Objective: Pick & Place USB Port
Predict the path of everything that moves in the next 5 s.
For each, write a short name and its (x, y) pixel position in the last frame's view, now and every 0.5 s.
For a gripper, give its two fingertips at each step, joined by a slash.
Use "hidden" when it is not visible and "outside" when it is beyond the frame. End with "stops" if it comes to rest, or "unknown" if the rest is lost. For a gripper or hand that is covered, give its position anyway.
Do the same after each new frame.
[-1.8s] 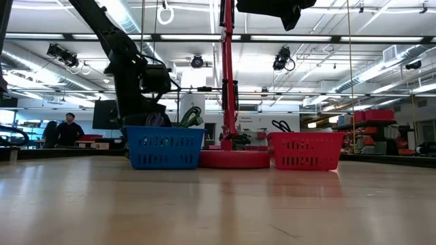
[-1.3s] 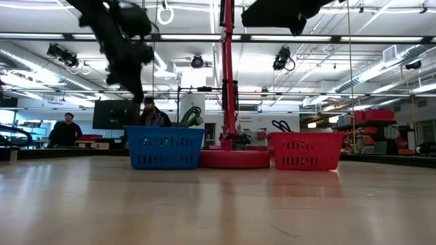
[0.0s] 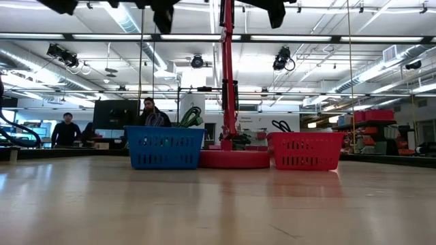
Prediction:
thin black cable: hidden hidden (216, 7) (217, 8) (219, 10) (243, 24) (266, 62) (288, 105) (302, 131) stops
robot's left gripper: outside (219, 1)/(219, 1) outside outside (217, 1)/(217, 1) (221, 18)/(221, 12) (209, 27)/(209, 21) (206, 38)/(206, 34) stops
robot's right gripper: outside outside/(227, 2) outside outside/(223, 4) outside (232, 21)/(232, 21) (279, 73)/(279, 73) (297, 116)/(298, 116) (293, 111)/(302, 116) (312, 38)/(310, 57) outside

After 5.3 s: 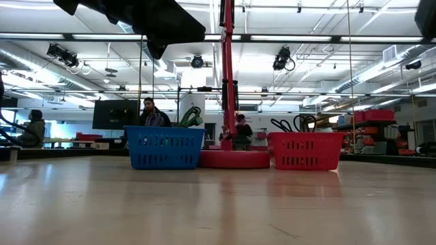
thin black cable: (305, 132) (305, 132) (305, 132) (305, 132) (305, 132) (305, 132) (305, 133) (305, 136) (305, 142) stops
black cable with red strap: hidden hidden hidden hidden (358, 86) (307, 93) (294, 111) (293, 123) (298, 131) stops
robot's left gripper: (204, 38)/(204, 31) (203, 35)/(203, 29) (203, 35)/(203, 29) (203, 35)/(203, 29) (203, 35)/(203, 28) (203, 35)/(203, 28) (203, 35)/(203, 29) (202, 37)/(202, 31) (197, 47)/(196, 42) (39, 96)/(23, 86) outside
robot's right gripper: outside outside outside outside (361, 80)/(361, 80) (312, 86)/(312, 86) (300, 115)/(300, 115) (299, 123)/(302, 125) (288, 103)/(297, 111) (290, 44)/(297, 52) (289, 35)/(295, 44)

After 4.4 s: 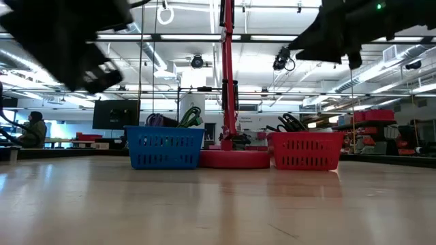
pink cable: hidden hidden hidden hidden hidden hidden (112, 73) (135, 86) (158, 98) (163, 110) (162, 137)
robot's left gripper: (75, 89)/(63, 80) outside outside outside outside outside (152, 25)/(152, 24) (161, 48)/(161, 47) (165, 90)/(165, 90) (164, 110)/(167, 106) (162, 111)/(169, 101)
robot's right gripper: (288, 50)/(295, 59) (290, 34)/(295, 43) (290, 37)/(295, 46) (289, 38)/(294, 47) (290, 39)/(294, 47) (290, 39)/(294, 47) (290, 42)/(295, 50) stops

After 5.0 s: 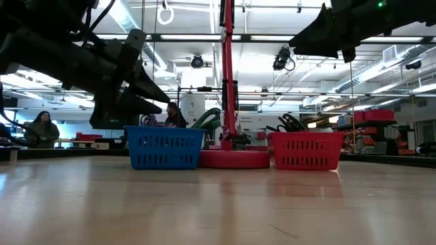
looped black cable: hidden hidden hidden hidden hidden hidden hidden (203, 16) (219, 17) (246, 17) (268, 20)
robot's left gripper: (162, 111)/(169, 101) (148, 56)/(142, 38) outside outside outside outside outside (147, 9)/(146, 7) (241, 12)/(241, 11) (269, 5)/(269, 4) (275, 11)/(275, 10)
robot's right gripper: (289, 44)/(294, 51) (290, 45)/(294, 52) (289, 45)/(294, 52) (289, 44)/(293, 52) (289, 43)/(293, 51) (289, 43)/(293, 51) (289, 44)/(293, 51) (289, 44)/(293, 51) (283, 20)/(284, 31) (280, 8)/(280, 20) (279, 1)/(280, 14)

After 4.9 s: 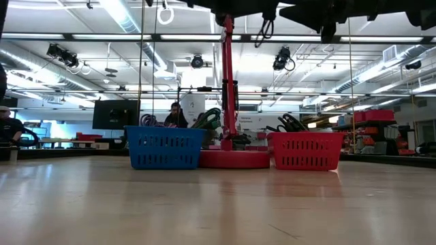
looped black cable: (268, 18) (271, 27) (279, 46) (295, 78) (299, 104) (299, 116) (295, 120) (288, 125) stops
robot's left gripper: (272, 8)/(272, 7) (281, 19)/(281, 18) (279, 22)/(281, 20) (251, 28)/(253, 27) (233, 49)/(235, 49) (228, 58)/(229, 58) (228, 57)/(229, 58) (202, 76)/(203, 78) (189, 93)/(189, 95) (207, 113)/(208, 114) (196, 146)/(198, 146)
robot's right gripper: (279, 0)/(280, 13) (279, 5)/(281, 15) (280, 16)/(280, 18) (291, 56)/(291, 57) (294, 95)/(295, 96) (296, 107)/(299, 110) (293, 95)/(301, 101) (296, 76)/(301, 80) (295, 75)/(300, 80) (293, 72)/(298, 76) (293, 71)/(298, 75)

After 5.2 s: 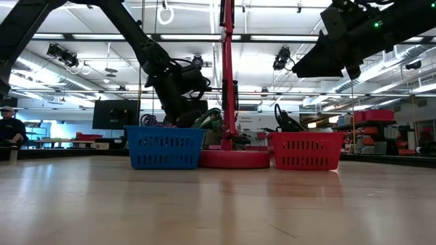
green cable: hidden hidden hidden hidden hidden (161, 88) (152, 84) (154, 95) (161, 114) (157, 121) (157, 122)
robot's left gripper: (193, 151)/(195, 151) (191, 154)/(195, 154) (191, 165)/(192, 166) (192, 144)/(192, 144) (179, 112)/(180, 113) (160, 78)/(161, 77) (153, 66)/(154, 64) (165, 93)/(166, 92) (168, 113)/(169, 112) (166, 119)/(173, 107) (170, 53)/(172, 43)

